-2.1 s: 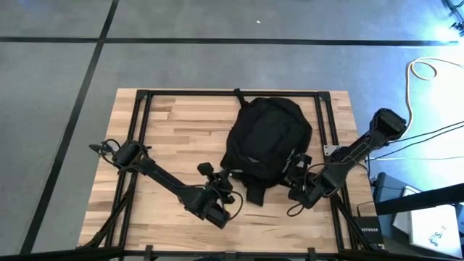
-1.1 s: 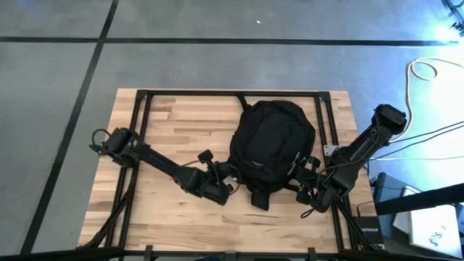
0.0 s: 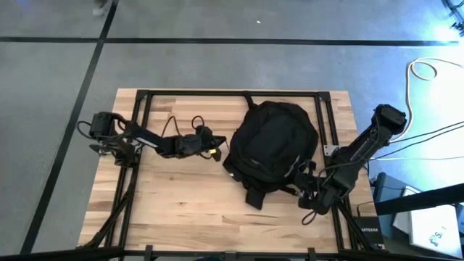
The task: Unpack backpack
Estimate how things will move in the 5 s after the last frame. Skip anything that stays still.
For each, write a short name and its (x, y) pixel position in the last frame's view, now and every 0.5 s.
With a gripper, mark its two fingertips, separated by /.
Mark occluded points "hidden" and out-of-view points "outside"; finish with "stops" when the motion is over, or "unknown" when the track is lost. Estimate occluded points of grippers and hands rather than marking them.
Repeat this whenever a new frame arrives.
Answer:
black backpack: (272, 149) (272, 149) (272, 149) (272, 149) (273, 149) (273, 149) (274, 159) (273, 173) (273, 181) stops
light blue folder: hidden hidden (67, 13) (38, 75) hidden hidden hidden hidden hidden hidden hidden
robot's left gripper: (226, 138)/(226, 138) (229, 137)/(229, 137) (230, 136)/(230, 136) (230, 138)/(230, 138) (232, 144)/(232, 144) (235, 146)/(235, 146) (235, 147)/(235, 147) (235, 146)/(235, 146) (235, 148)/(235, 149) (236, 151)/(235, 163) (243, 184)/(239, 196)
robot's right gripper: (291, 184)/(291, 184) (290, 191)/(290, 184) (268, 180)/(269, 170) (242, 179)/(242, 169) (237, 163)/(242, 150) (236, 166)/(241, 155) (244, 181)/(244, 180) (258, 210)/(258, 210) (261, 220)/(261, 220) (259, 209)/(259, 209) (259, 193)/(259, 192)

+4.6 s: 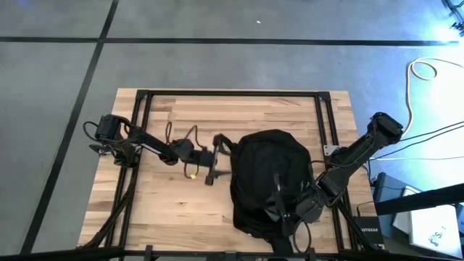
black backpack: (271, 185) (270, 182) (269, 180) (267, 179) (266, 178) (266, 176) (266, 173) (265, 172) (263, 172) (262, 172) (260, 169)
translucent pouch with teal trim: (271, 193) (270, 189) (268, 185) (265, 183) (263, 181) (263, 179) (262, 176) (262, 175) (262, 176) (261, 176) (259, 173)
robot's left gripper: (238, 160)/(235, 173) (244, 185)/(241, 197) (246, 177)/(244, 190) (250, 169)/(250, 178) (249, 174)/(249, 174) (252, 170)/(252, 170) (252, 165)/(252, 165) (252, 172)/(251, 175) (252, 175)/(250, 192) (249, 178)/(248, 199) (247, 196)/(242, 215)
robot's right gripper: (258, 206)/(258, 205) (259, 192)/(259, 191) (257, 190)/(257, 189) (250, 185)/(250, 184) (260, 199)/(259, 186) (260, 223)/(257, 213) (259, 195)/(259, 195) (260, 176)/(260, 176) (261, 173)/(261, 173) (261, 171)/(261, 171) (259, 161)/(259, 161)

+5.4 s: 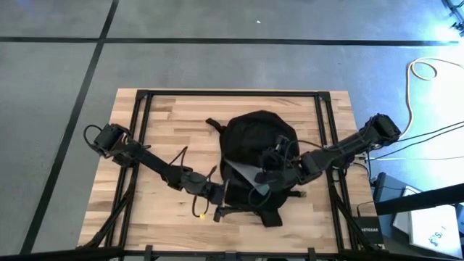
robot's left gripper: (250, 189)/(245, 209) (245, 167)/(248, 186) (240, 168)/(243, 186) (239, 177)/(241, 194) (242, 178)/(243, 195) (242, 179)/(243, 196) (244, 160)/(247, 177) (250, 145)/(250, 158) (251, 146)/(249, 159) (248, 132)/(245, 146) (249, 144)/(249, 145)
robot's right gripper: (255, 149)/(255, 149) (256, 147)/(256, 147) (255, 144)/(255, 143) (258, 126)/(258, 126) (265, 118)/(265, 118) (265, 127)/(265, 127) (264, 128)/(264, 128) (260, 129)/(260, 129) (260, 129)/(260, 129) (259, 129)/(259, 129) (256, 133)/(256, 133)

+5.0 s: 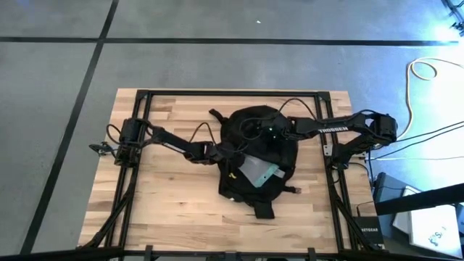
robot's right gripper: (256, 133)/(256, 133) (255, 133)/(255, 133) (254, 169)/(255, 168) (250, 183)/(252, 171) (252, 180)/(256, 168) (258, 178)/(260, 172) (261, 178)/(261, 177) (263, 170)/(263, 170) (263, 201)/(263, 196) (256, 194)/(256, 176) (251, 188)/(253, 173)

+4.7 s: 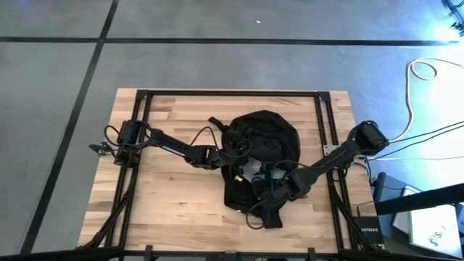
black backpack: (260, 163) (259, 159) (259, 157) (260, 156) (261, 156) (263, 156) (264, 158) (264, 159) (263, 152) (262, 146) (262, 143)
translucent pouch with teal trim: (259, 163) (257, 159) (257, 157) (258, 155) (258, 154) (258, 154) (259, 157) (262, 169) (271, 188) (280, 206) (282, 217)
robot's left gripper: (250, 146)/(250, 146) (250, 146)/(250, 146) (250, 146)/(250, 146) (251, 146)/(251, 146) (251, 144)/(251, 144) (251, 144)/(251, 144) (252, 144)/(252, 144) (252, 145)/(252, 145) (252, 137)/(252, 137) (250, 125)/(250, 125) (251, 126)/(251, 126)
robot's right gripper: (254, 193)/(254, 176) (255, 179)/(258, 167) (260, 172)/(261, 165) (263, 171)/(263, 171) (267, 158)/(267, 158) (276, 147)/(276, 147) (277, 144)/(277, 144) (269, 154)/(269, 154) (275, 163)/(275, 163) (285, 195)/(285, 195) (286, 199)/(286, 199)

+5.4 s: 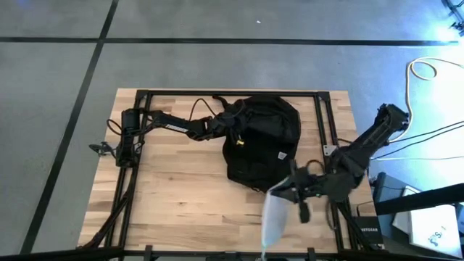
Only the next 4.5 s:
black backpack: (262, 143) (262, 143) (262, 143) (262, 143) (263, 146) (265, 153) (267, 153) (266, 149) (268, 151) (266, 146)
translucent pouch with teal trim: (276, 216) (255, 217) (253, 218) (253, 216) (252, 216) (251, 219) stops
robot's left gripper: (251, 124)/(251, 124) (251, 123)/(251, 123) (251, 123)/(251, 123) (251, 123)/(251, 124) (252, 128)/(252, 128) (256, 137)/(256, 137) (256, 131)/(258, 137) (253, 126)/(255, 133) (261, 133)/(261, 133) (259, 134)/(259, 134)
robot's right gripper: (270, 195)/(270, 195) (234, 207)/(234, 207) (227, 204)/(227, 204) (226, 210)/(224, 199) (244, 188)/(243, 173) (256, 175)/(258, 164) (261, 170)/(262, 161) (259, 171)/(261, 162) (255, 163)/(259, 152) (260, 149)/(265, 137)

